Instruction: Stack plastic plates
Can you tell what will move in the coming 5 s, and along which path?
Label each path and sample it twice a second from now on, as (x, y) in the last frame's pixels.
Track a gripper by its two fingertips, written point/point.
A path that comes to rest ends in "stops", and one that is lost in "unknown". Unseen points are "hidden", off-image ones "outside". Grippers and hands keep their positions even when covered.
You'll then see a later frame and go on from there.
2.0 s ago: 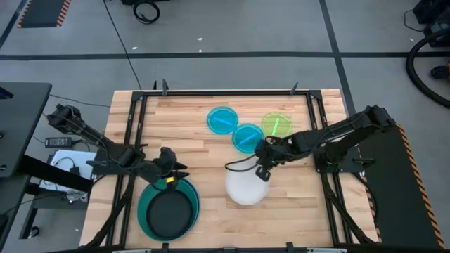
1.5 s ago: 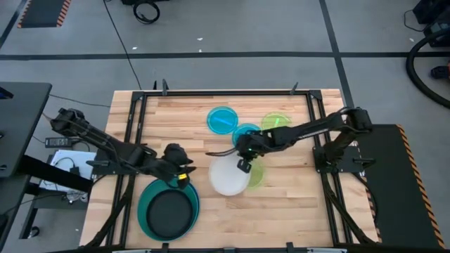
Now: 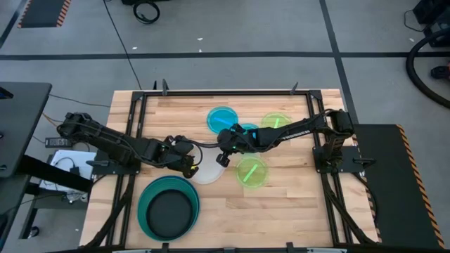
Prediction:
white plate: (205, 164) (204, 162) (203, 163) (200, 170) (190, 181) (180, 192) (170, 205) (166, 215) (168, 216) stops
robot's left gripper: (189, 152)/(194, 157) (190, 153)/(192, 155) (191, 155)/(192, 157) (189, 159)/(190, 161) (182, 157)/(184, 159) (170, 177)/(170, 179) (160, 190)/(160, 193) (160, 198)/(160, 200) (164, 195)/(164, 197) (161, 186)/(164, 195) (170, 187)/(171, 195)
robot's right gripper: (217, 145)/(217, 144) (216, 145)/(217, 144) (214, 150)/(216, 143) (220, 151)/(224, 141) stops

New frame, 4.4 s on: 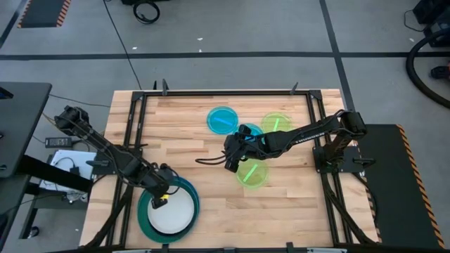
robot's left gripper: (162, 187)/(165, 195) (168, 188)/(169, 196) (174, 184)/(175, 193) (174, 188)/(176, 196) (179, 182)/(180, 190) stops
robot's right gripper: (222, 151)/(226, 141) (222, 151)/(226, 141) (222, 154)/(225, 144) (224, 154)/(227, 145) (228, 145)/(231, 136) (225, 126)/(230, 119) (230, 116)/(236, 111) (235, 113)/(240, 110) (235, 118)/(238, 115) (235, 117)/(237, 116) (234, 114)/(234, 114)

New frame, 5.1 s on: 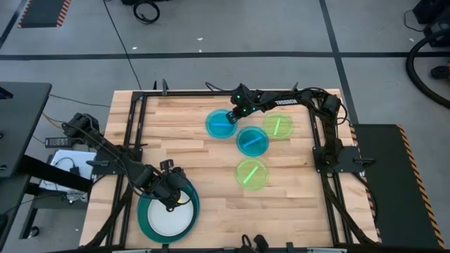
translucent blue plate: (221, 124) (216, 130) (209, 135) (205, 144) (201, 159) (196, 173) (188, 185) (174, 201) (167, 209) (173, 213) (173, 213)
robot's left gripper: (181, 179)/(182, 188) (181, 179)/(183, 187) (178, 179)/(181, 187) (177, 176)/(179, 184) (172, 166)/(174, 175) (169, 167)/(168, 176) (168, 168)/(167, 178) (160, 165)/(159, 175) (156, 160)/(154, 169) stops
robot's right gripper: (232, 115)/(233, 114) (227, 118)/(227, 118) (218, 121)/(218, 121) (214, 129)/(214, 129) (210, 143)/(210, 143) (205, 156)/(205, 156) (202, 168)/(202, 168) (187, 183)/(187, 183) (179, 193)/(179, 193) (182, 197)/(184, 195) (185, 187)/(186, 184)

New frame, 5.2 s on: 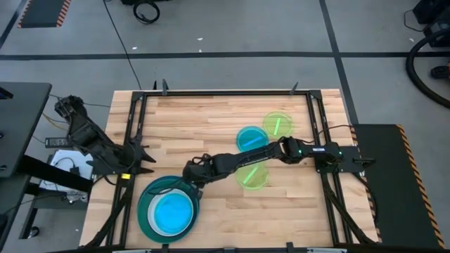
robot's right gripper: (193, 180)/(195, 177) (223, 163)/(224, 160) (231, 156)/(231, 155) (237, 148)/(237, 147) (252, 140)/(253, 139) (253, 133)/(253, 133) (254, 124)/(256, 122) (253, 127)/(255, 124) (251, 129)/(252, 127) stops

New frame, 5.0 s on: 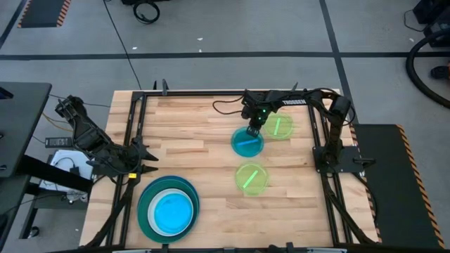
translucent blue plate: (247, 142) (238, 141) (224, 143) (215, 159) (203, 175) (185, 191) (172, 206) (172, 212) stops
robot's left gripper: (158, 161)/(158, 169) (158, 161)/(158, 169) (158, 162)/(158, 170) (159, 169)/(159, 178) stops
robot's right gripper: (252, 129)/(252, 129) (246, 129)/(246, 129) (233, 130)/(233, 130) (227, 147)/(227, 147) (216, 160)/(216, 160) (198, 173)/(198, 173) (180, 187)/(180, 187) (178, 195)/(178, 195) (180, 196)/(180, 194) (194, 188)/(195, 185) (227, 174)/(227, 170)

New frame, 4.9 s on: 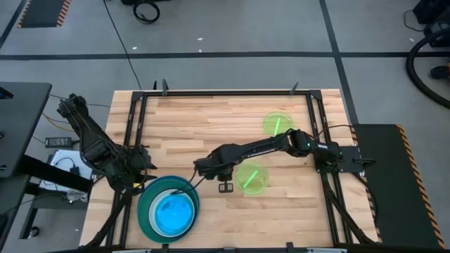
translucent green plate: (252, 179) (252, 179) (252, 179) (252, 179) (251, 180) (244, 186) (227, 193) (212, 193) (197, 194) (185, 197) (178, 202)
robot's left gripper: (156, 169)/(157, 177) (157, 168)/(157, 177) (157, 168)/(157, 176) (157, 168)/(157, 176) (157, 168)/(157, 176) (157, 168)/(157, 176) (157, 168)/(157, 176) (152, 163)/(153, 171) stops
robot's right gripper: (223, 176)/(223, 173) (236, 165)/(235, 162) (242, 167)/(240, 163) (242, 169)/(240, 164) (244, 168)/(243, 166) (242, 171)/(242, 171) (233, 177)/(233, 177) (222, 181)/(222, 181) (212, 178)/(213, 178) (200, 186)/(201, 186) (191, 192)/(192, 192)

